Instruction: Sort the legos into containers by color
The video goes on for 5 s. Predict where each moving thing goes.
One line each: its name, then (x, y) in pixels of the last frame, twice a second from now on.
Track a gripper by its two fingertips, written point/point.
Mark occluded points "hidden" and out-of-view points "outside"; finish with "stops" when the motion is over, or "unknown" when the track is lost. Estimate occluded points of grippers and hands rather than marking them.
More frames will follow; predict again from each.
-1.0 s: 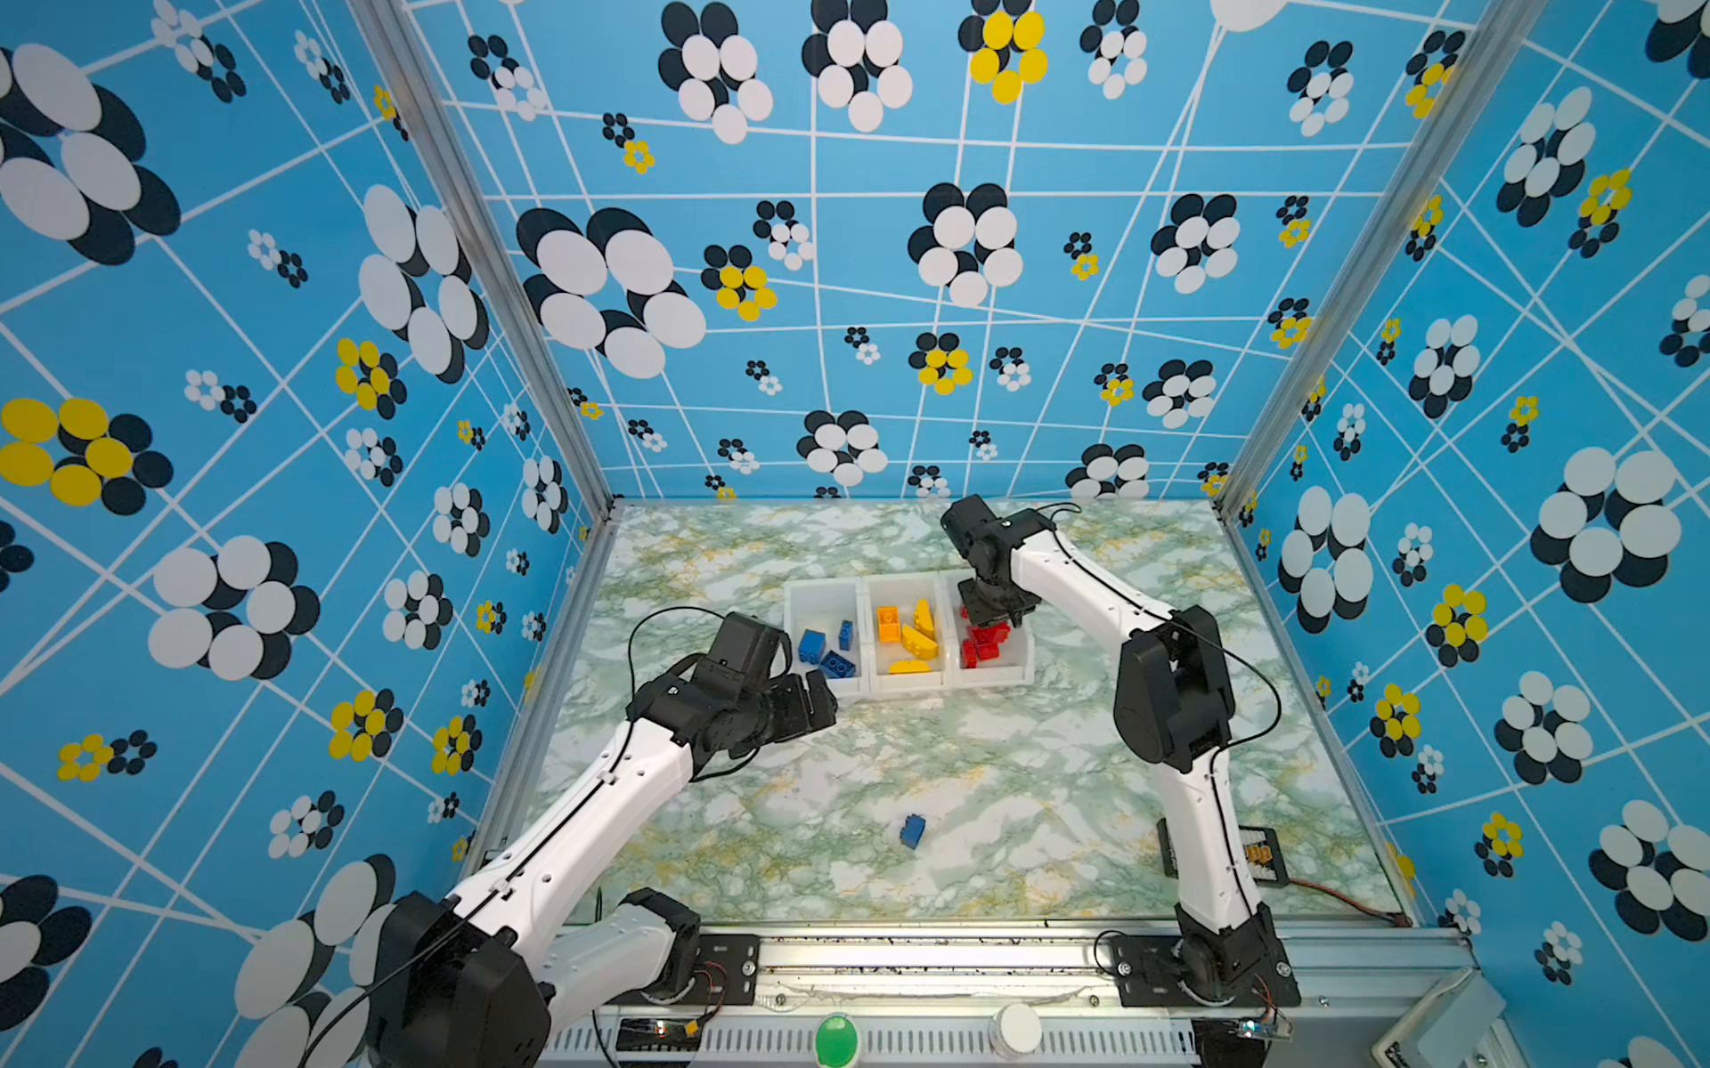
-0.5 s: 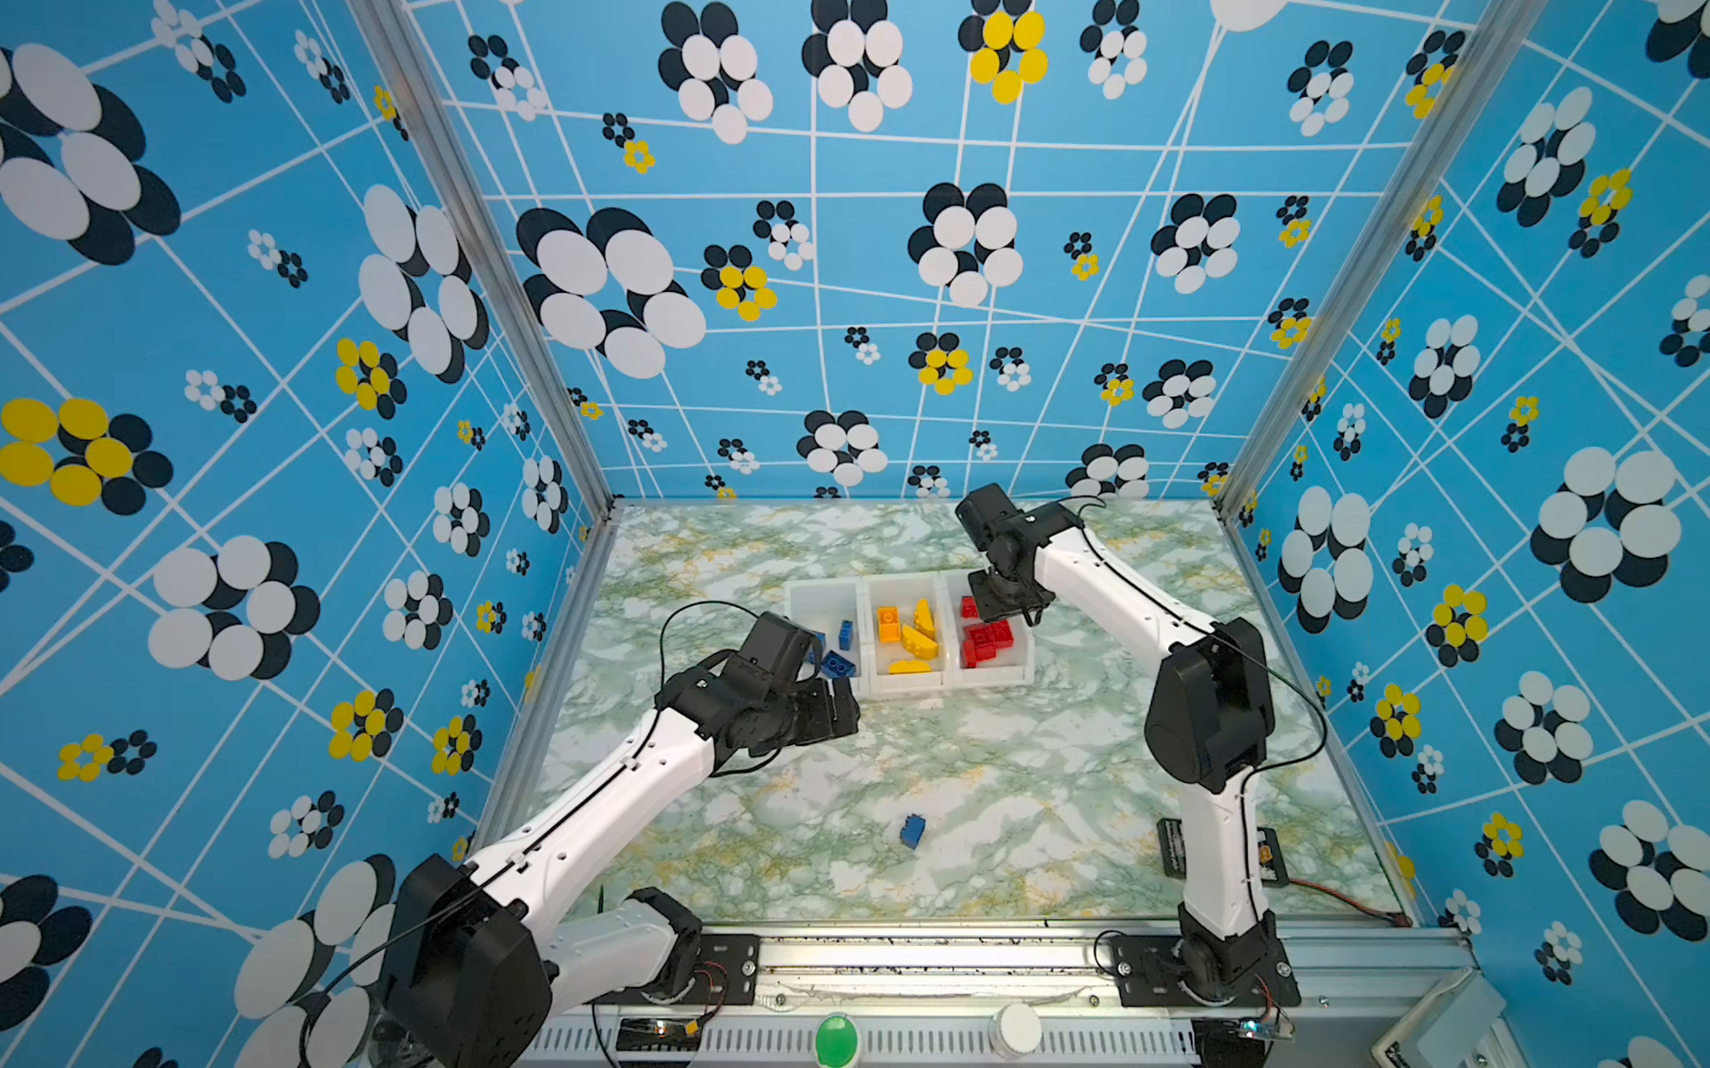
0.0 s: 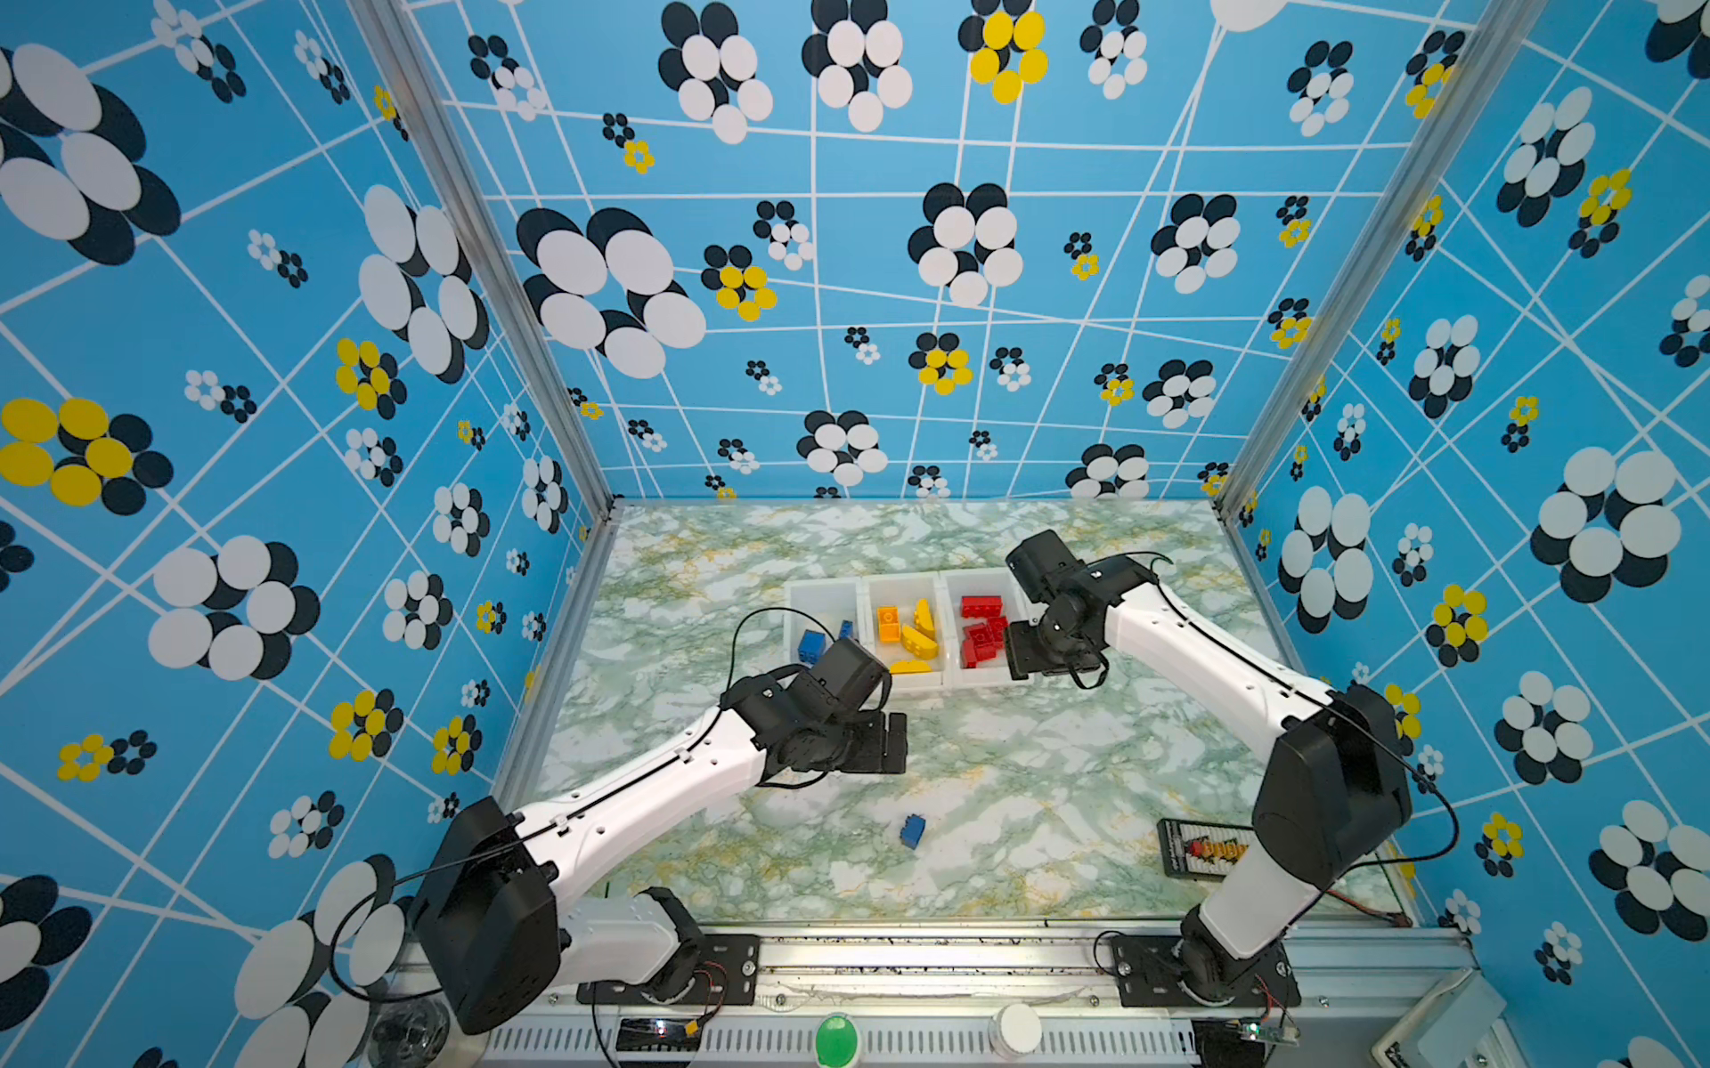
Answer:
robot's left gripper: (837, 750)/(906, 750) (881, 791)/(949, 805) (896, 808)/(954, 822) (901, 822)/(944, 833) (908, 828)/(932, 834) (909, 829)/(927, 833) (906, 780)/(924, 782) (864, 683)/(882, 683) (826, 628)/(842, 626) (821, 612)/(842, 609) (804, 612)/(855, 607)
robot's right gripper: (1013, 666)/(1058, 661) (1038, 721)/(1091, 720) (1051, 744)/(1105, 746) (1055, 749)/(1109, 752) (1055, 751)/(1109, 754) (1057, 753)/(1111, 758) (1058, 753)/(1112, 760) (1049, 745)/(1101, 752) (1036, 732)/(1088, 740) (1025, 711)/(1076, 721) (1034, 695)/(1086, 706)

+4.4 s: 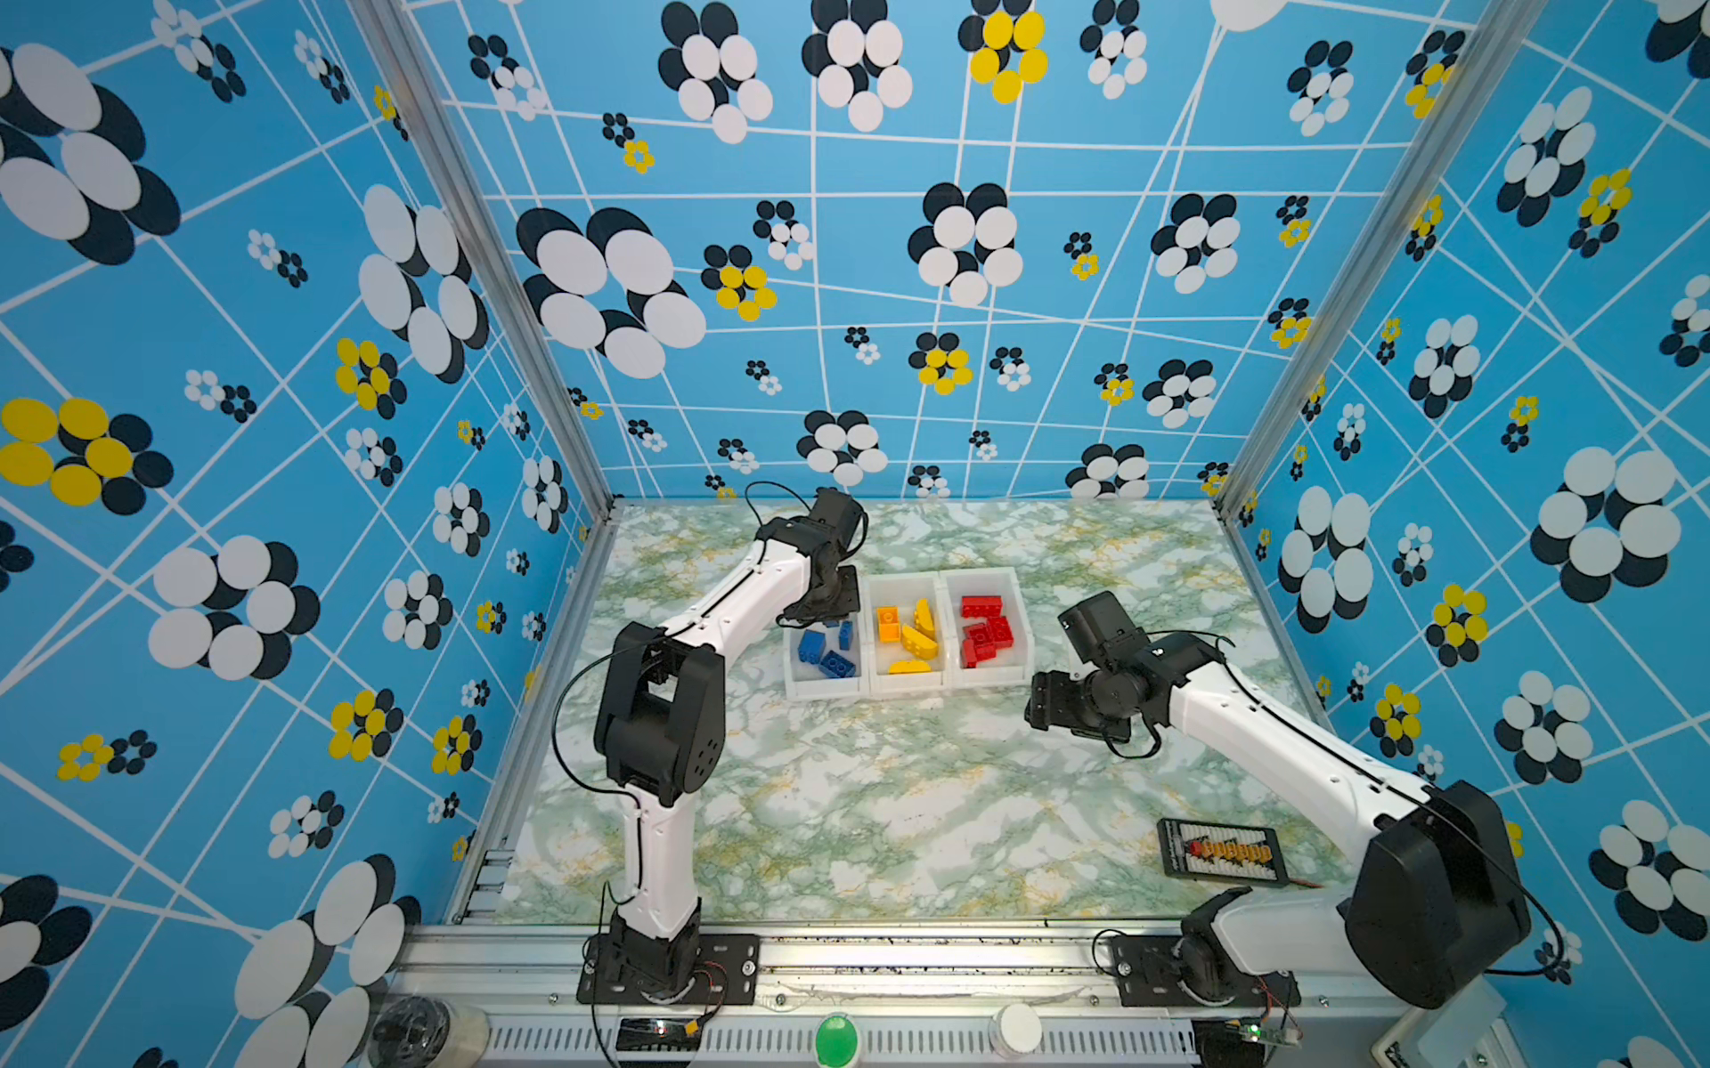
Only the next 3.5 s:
robot's left gripper: (822, 612)/(838, 611) (808, 611)/(856, 606) (771, 628)/(837, 624) (704, 641)/(772, 633) (677, 641)/(745, 632) stops
robot's right gripper: (1027, 716)/(1078, 725) (1030, 699)/(1081, 710) (1047, 669)/(1111, 682) (1105, 627)/(1169, 640) (1119, 640)/(1183, 651) stops

